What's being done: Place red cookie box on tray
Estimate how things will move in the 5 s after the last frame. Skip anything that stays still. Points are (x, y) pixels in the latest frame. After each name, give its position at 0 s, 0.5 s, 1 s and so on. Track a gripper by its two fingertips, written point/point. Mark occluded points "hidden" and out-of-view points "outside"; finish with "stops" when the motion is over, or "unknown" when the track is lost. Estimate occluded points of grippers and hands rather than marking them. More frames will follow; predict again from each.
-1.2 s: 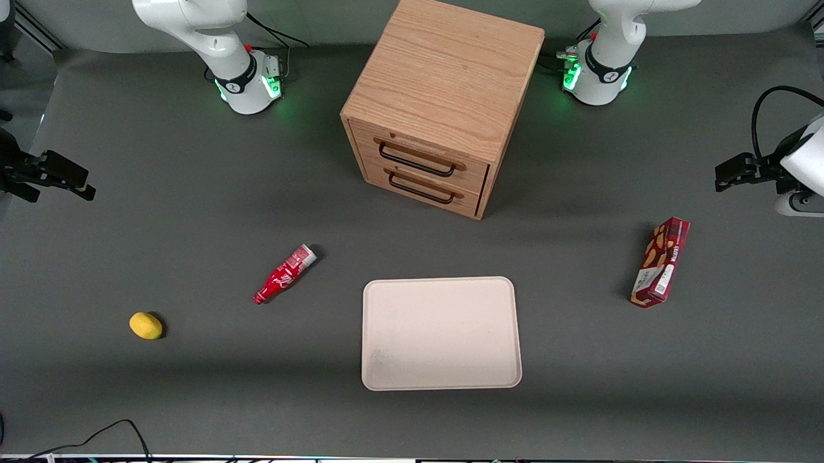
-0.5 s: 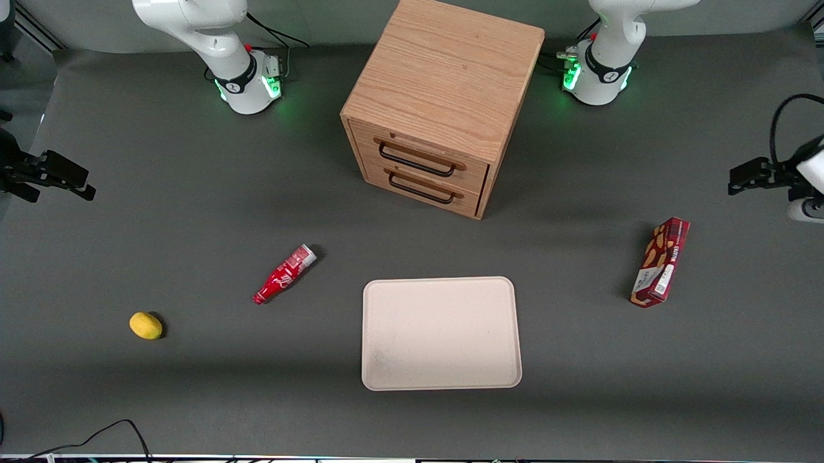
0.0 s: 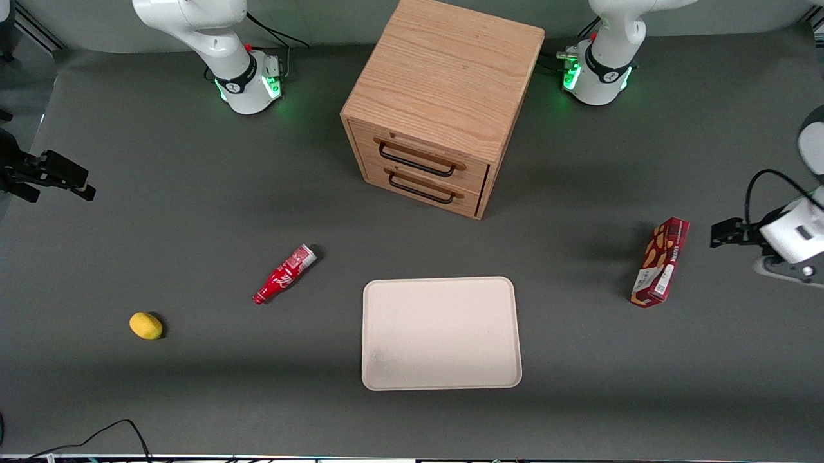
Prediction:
red cookie box: (661, 262) (661, 262) (661, 262) (661, 262) (661, 263) (668, 263) (708, 247) (749, 219) (669, 252) (553, 312) (505, 332)
gripper: (714, 243)/(762, 253) (671, 257)/(712, 274) (649, 256)/(686, 271) (646, 257)/(683, 272) (656, 263)/(674, 270) (664, 267)/(667, 268) (709, 254)/(711, 255) (769, 212)/(773, 213) (653, 264)/(657, 264) (545, 319)/(548, 319) (507, 340)/(509, 340)

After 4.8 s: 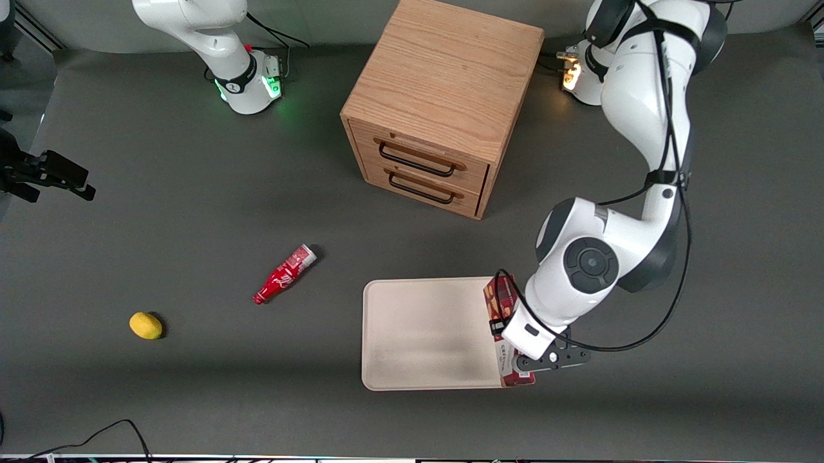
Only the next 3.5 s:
gripper: (510, 335)/(513, 335) (495, 340)/(498, 340) (492, 338)/(494, 338) (484, 339)/(503, 338) (477, 338)/(515, 337) (504, 324)/(547, 323) (605, 296)/(657, 298) (688, 254)/(742, 255)

